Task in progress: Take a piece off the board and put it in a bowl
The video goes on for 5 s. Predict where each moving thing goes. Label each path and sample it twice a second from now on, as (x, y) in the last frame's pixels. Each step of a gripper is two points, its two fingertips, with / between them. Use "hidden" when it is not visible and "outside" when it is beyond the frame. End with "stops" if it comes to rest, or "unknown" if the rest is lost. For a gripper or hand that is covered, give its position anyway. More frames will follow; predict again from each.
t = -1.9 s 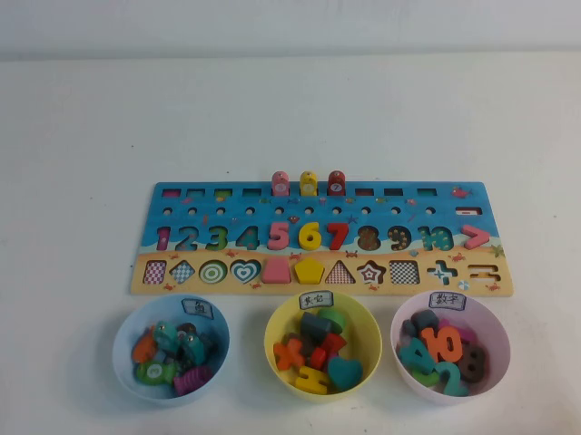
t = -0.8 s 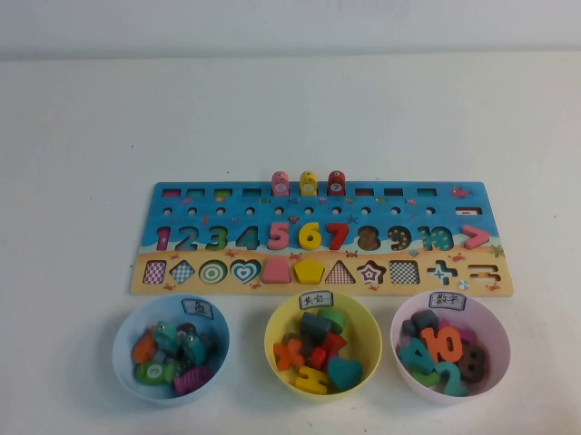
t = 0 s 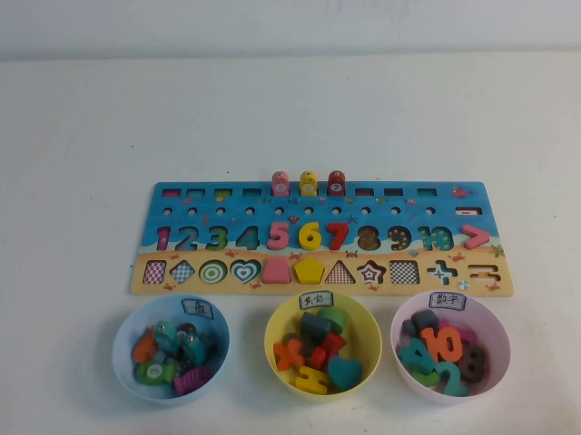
robot's left gripper: outside outside outside outside outside outside (11, 239)/(11, 239) (133, 251)/(133, 251) (165, 230)/(165, 230) (197, 233)/(211, 241) (259, 242)/(282, 256)

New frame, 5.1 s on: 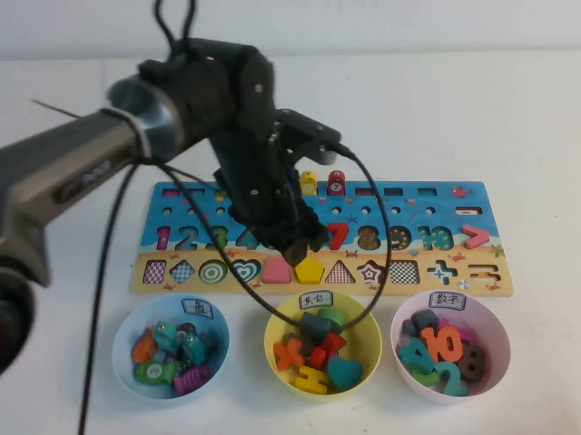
robot's left gripper: (273, 241)/(294, 256) (254, 219)/(258, 243) (269, 222)/(270, 246) (269, 222)/(270, 246) (265, 222)/(264, 246) (260, 238)/(257, 262) (269, 246)/(267, 271) (276, 250)/(275, 274) (278, 246)/(276, 284) (279, 249)/(277, 284) (273, 244)/(271, 275)

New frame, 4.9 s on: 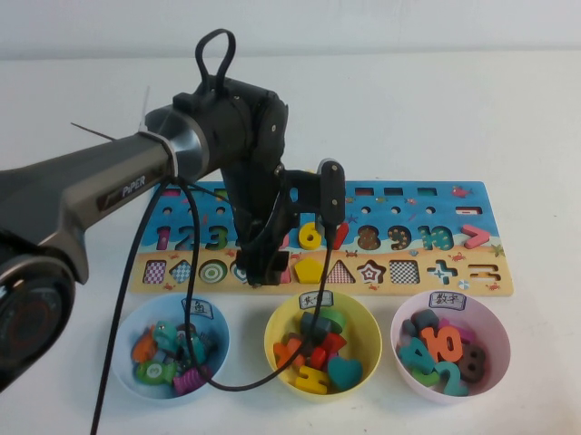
pink trapezoid block: (276, 270) hidden hidden hidden hidden hidden (324, 366) (319, 376) stops
robot's left gripper: (273, 245)/(271, 276) (279, 253)/(278, 284) (280, 261)/(279, 284) (277, 260)/(276, 280) (269, 251)/(268, 272) (330, 297)/(331, 324) (323, 296)/(334, 354) (294, 259)/(295, 261) (238, 255)/(239, 256) (124, 278)/(124, 278) outside

